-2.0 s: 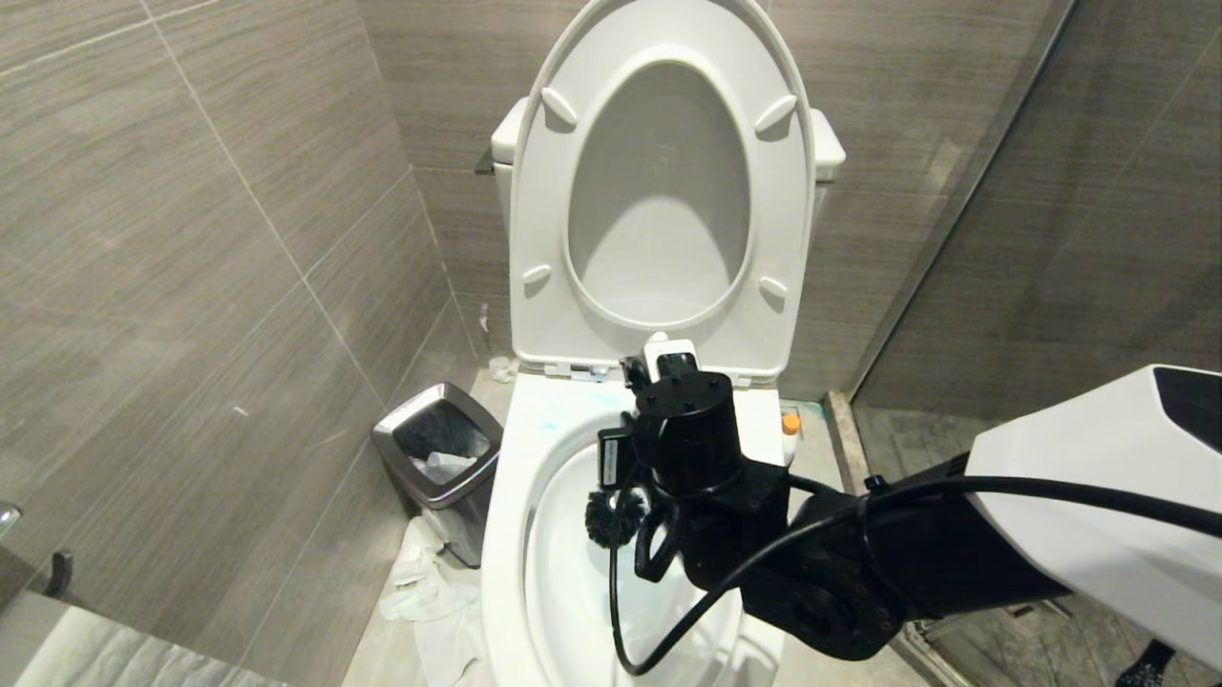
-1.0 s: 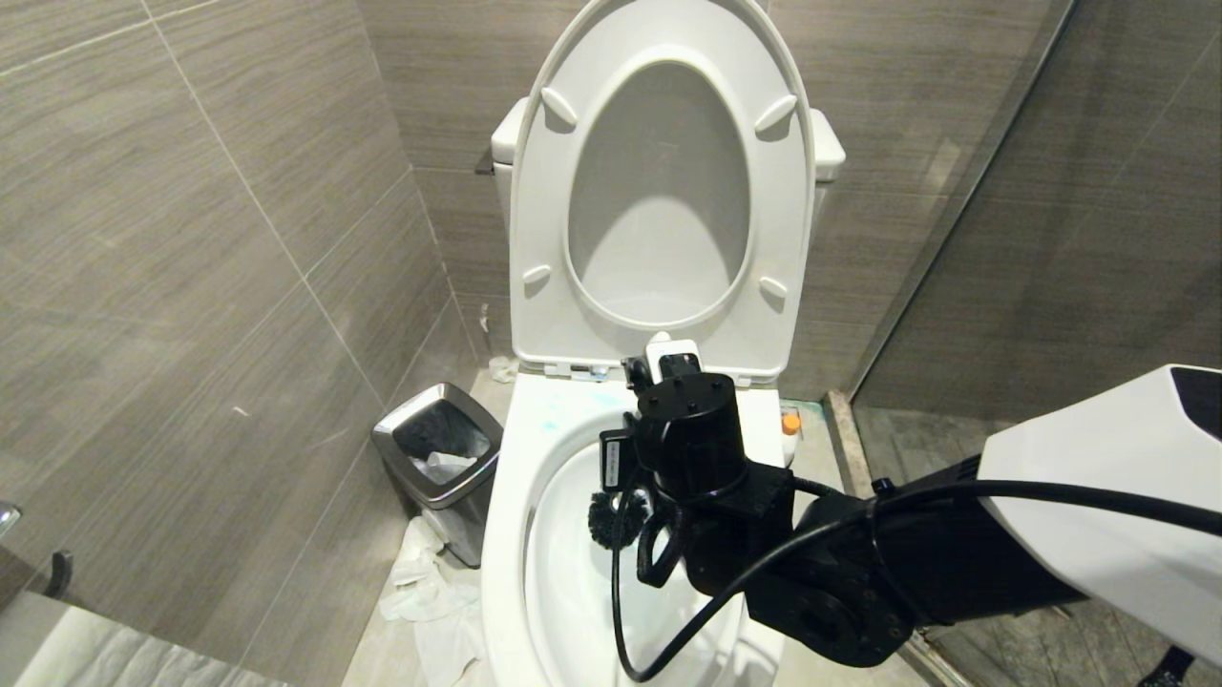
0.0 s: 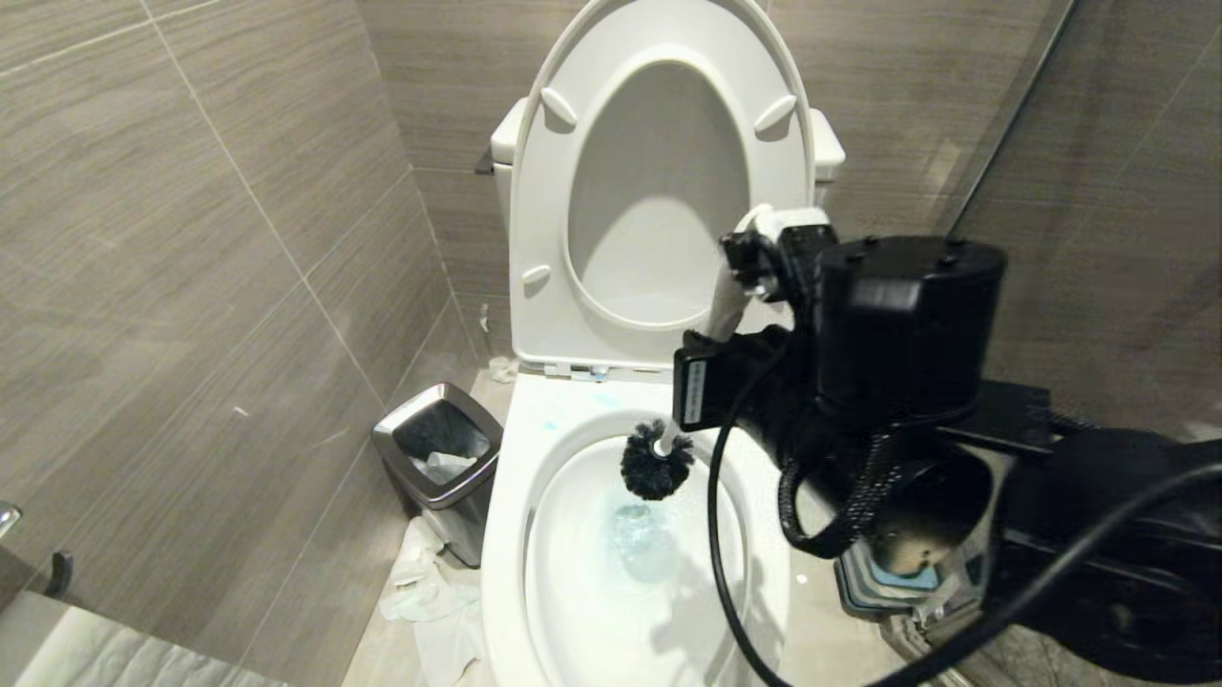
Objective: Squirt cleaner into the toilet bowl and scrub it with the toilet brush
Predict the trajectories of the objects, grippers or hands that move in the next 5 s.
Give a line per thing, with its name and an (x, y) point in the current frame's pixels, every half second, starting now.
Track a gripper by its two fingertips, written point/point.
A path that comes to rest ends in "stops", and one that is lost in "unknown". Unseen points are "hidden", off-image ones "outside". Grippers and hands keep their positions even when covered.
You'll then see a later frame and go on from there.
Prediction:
white toilet brush with black bristles: (697, 363) (863, 297) (1027, 294) (1028, 361) (1010, 427) (980, 480) (957, 507) (947, 518) (940, 522) stops
robot's right gripper: (694, 334)/(711, 332) (861, 262)/(880, 262) (1021, 255)/(1042, 257) (1040, 335)/(1057, 338) (1022, 392)/(1037, 395) (996, 446)/(1009, 449) (973, 482)/(984, 485) (959, 492)/(970, 495) (951, 509)/(962, 512) (948, 515)/(960, 518) (931, 513)/(983, 524)

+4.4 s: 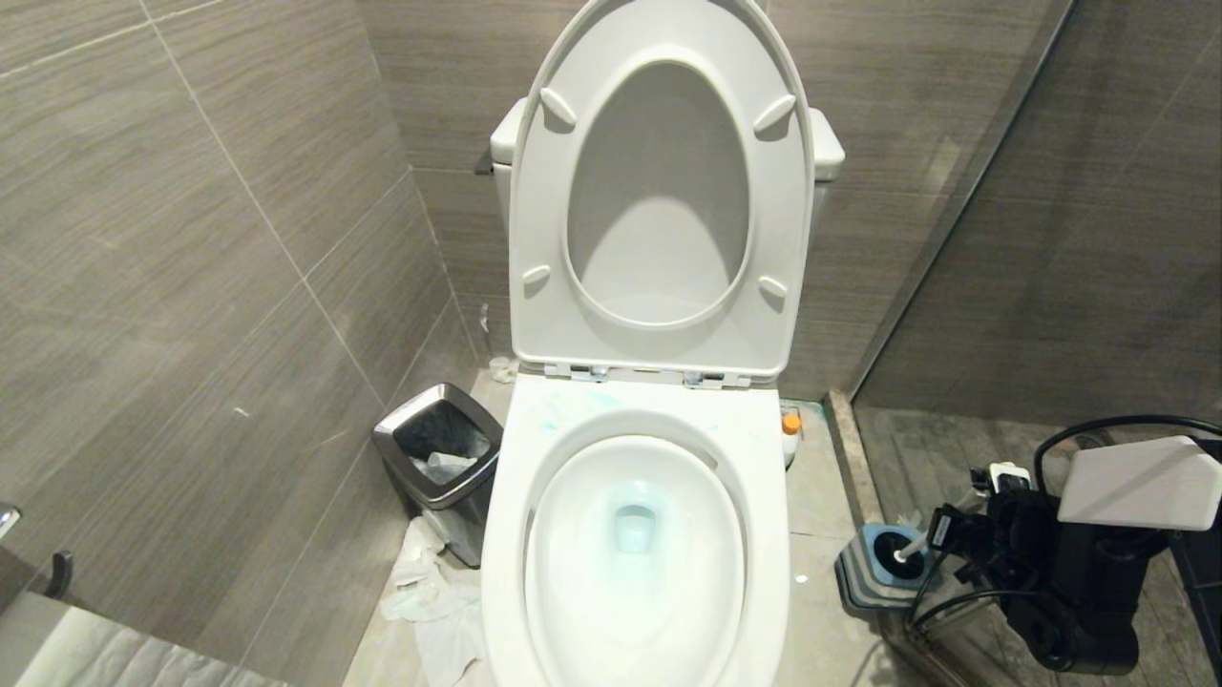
robot's right gripper: (949, 515)/(961, 518) (933, 514)/(978, 524) (937, 519)/(1007, 533) (977, 482)/(1069, 497) (1054, 459)/(1176, 466) (1162, 430)/outside outside outside outside outside outside

